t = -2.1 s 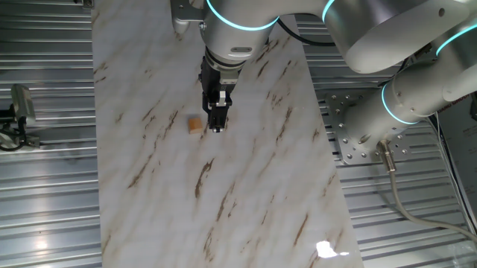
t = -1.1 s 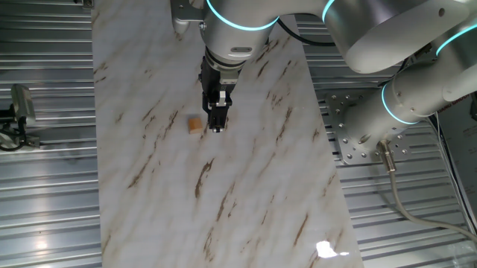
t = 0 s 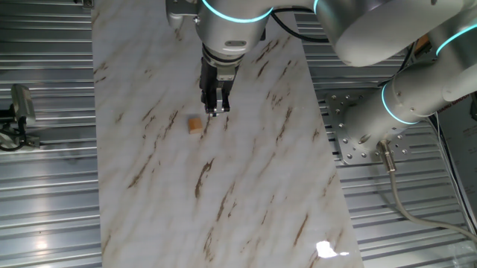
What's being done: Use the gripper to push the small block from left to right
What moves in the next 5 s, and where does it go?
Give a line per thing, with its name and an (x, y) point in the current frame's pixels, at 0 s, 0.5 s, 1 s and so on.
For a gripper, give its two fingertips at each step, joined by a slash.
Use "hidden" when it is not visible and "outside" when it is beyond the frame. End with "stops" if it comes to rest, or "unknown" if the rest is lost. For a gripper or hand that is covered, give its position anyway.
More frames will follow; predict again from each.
gripper: (211, 115)/(209, 101) (209, 108)/(209, 108) (208, 107)/(208, 107) (208, 99)/(208, 99) (207, 91)/(207, 91) (203, 94)/(203, 94) (202, 98)/(202, 98) stops

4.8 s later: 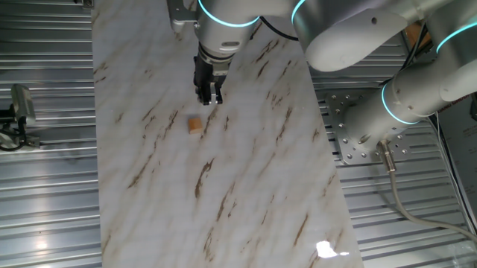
gripper: (202, 101)/(202, 101) (203, 101)/(203, 101) (202, 101)/(202, 101) (202, 101)/(202, 101) (202, 101)/(202, 101) (203, 101)/(203, 101) (202, 100)/(202, 100) (198, 102)/(198, 102) (195, 104)/(195, 104) (194, 106)/(194, 106) (192, 109)/(192, 109)

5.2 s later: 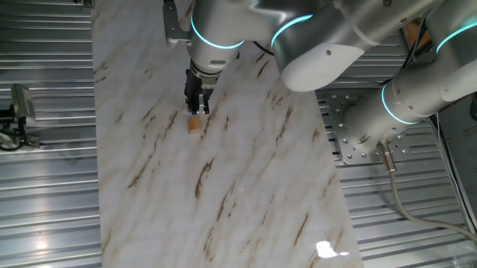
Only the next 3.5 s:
small wooden block: (195, 124) (195, 125) (195, 126) (195, 136) (195, 148) stops
gripper: (191, 110)/(191, 110) (193, 113)/(193, 113) (194, 118)/(194, 118) (194, 126)/(194, 126) (193, 139)/(193, 139) (194, 137)/(194, 137) (197, 130)/(197, 130) (198, 129)/(198, 129)

